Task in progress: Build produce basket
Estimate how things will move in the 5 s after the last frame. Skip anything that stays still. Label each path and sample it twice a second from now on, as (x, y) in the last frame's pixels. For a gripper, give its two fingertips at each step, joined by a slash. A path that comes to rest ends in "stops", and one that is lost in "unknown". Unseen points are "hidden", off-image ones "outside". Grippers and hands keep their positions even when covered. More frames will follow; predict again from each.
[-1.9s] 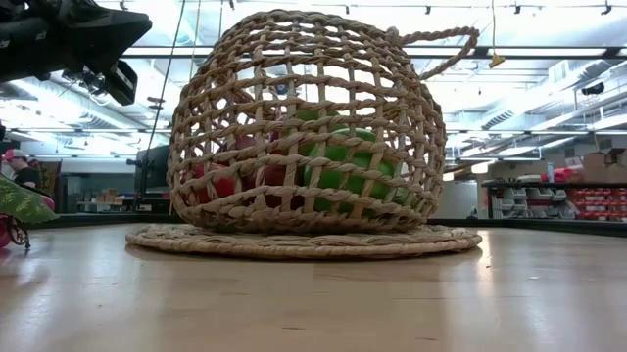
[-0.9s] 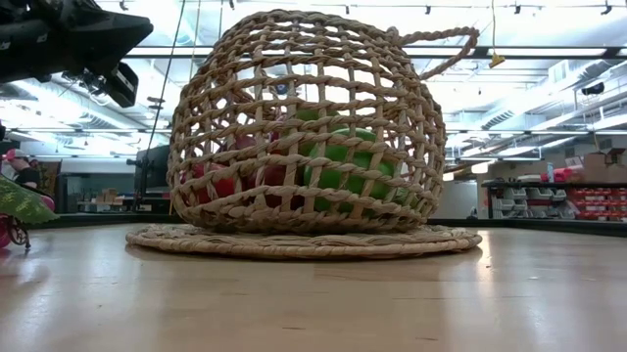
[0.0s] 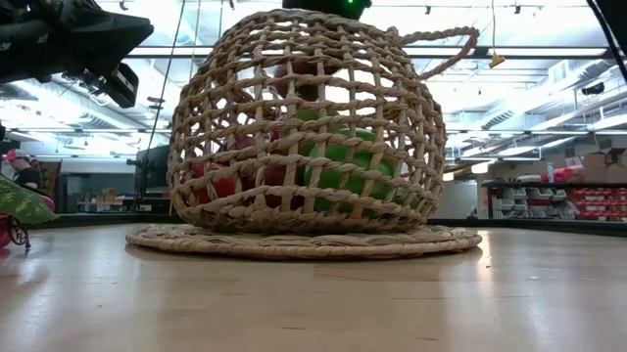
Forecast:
dark red onion: (305, 75) (303, 92) (322, 80) (327, 70) (322, 60) (316, 52) (313, 50) (317, 49) (316, 22) hidden hidden
light green fruit: (315, 133) (315, 135) (303, 127) (299, 124) stops
robot's left gripper: (151, 29)/(149, 26) (151, 30)/(149, 27) (151, 30)/(149, 27) (151, 30)/(149, 27) outside outside (177, 5)/(177, 3) outside outside (314, 16)/(314, 16) (301, 5)/(301, 5)
robot's right gripper: (306, 90)/(306, 73) (305, 99)/(308, 102) (320, 73)/(332, 97) (331, 41)/(346, 73) (327, 25)/(330, 61) (313, 38)/(321, 73) (301, 33)/(315, 68) (316, 35)/(325, 68) (317, 18)/(320, 57) (326, 3)/(330, 46) outside/(339, 10)

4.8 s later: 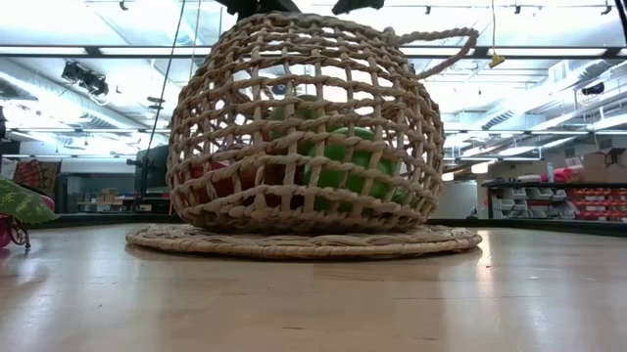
robot's left gripper: (307, 25)/(307, 25) outside outside outside outside outside outside outside outside (78, 108)/(56, 64) (62, 127)/(18, 94)
robot's right gripper: outside/(332, 16) outside outside outside outside outside/(449, 5) outside/(476, 6) outside/(485, 28) outside/(478, 52) (491, 33)/(473, 75) (487, 49)/(472, 83)

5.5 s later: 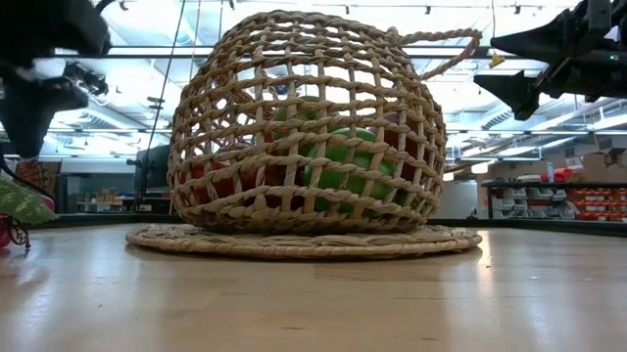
purple grape bunch with leaf: (8, 214) (8, 214) (8, 202) (29, 126) (50, 50) hidden hidden hidden (348, 24) (335, 93) (335, 121)
robot's left gripper: (32, 154)/outside outside outside outside (34, 85)/(17, 60) outside outside outside (351, 2)/outside (329, 102)/(335, 95) (330, 97)/(343, 77)

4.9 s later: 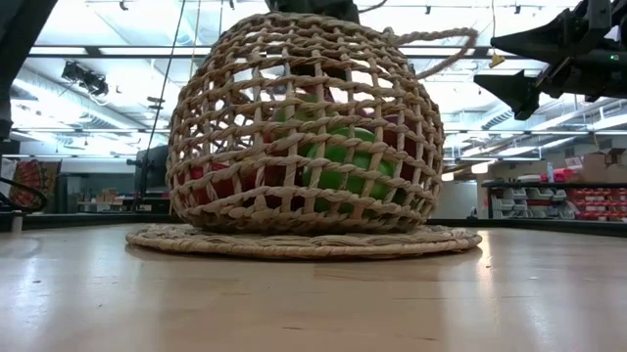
purple grape bunch with leaf: (335, 118) (334, 132) (334, 137) stops
robot's left gripper: (329, 107)/(341, 92) (325, 32)/(337, 5) (266, 6)/outside outside (164, 10)/outside (165, 48)/(162, 34) (169, 85)/(167, 71) (166, 94)/(165, 86) stops
robot's right gripper: (488, 47)/(472, 81) (488, 47)/(472, 81) (487, 45)/(472, 80) (486, 45)/(471, 79) (486, 45)/(471, 79) (486, 45)/(471, 79) (486, 83)/(472, 113) (488, 89)/(473, 121) stops

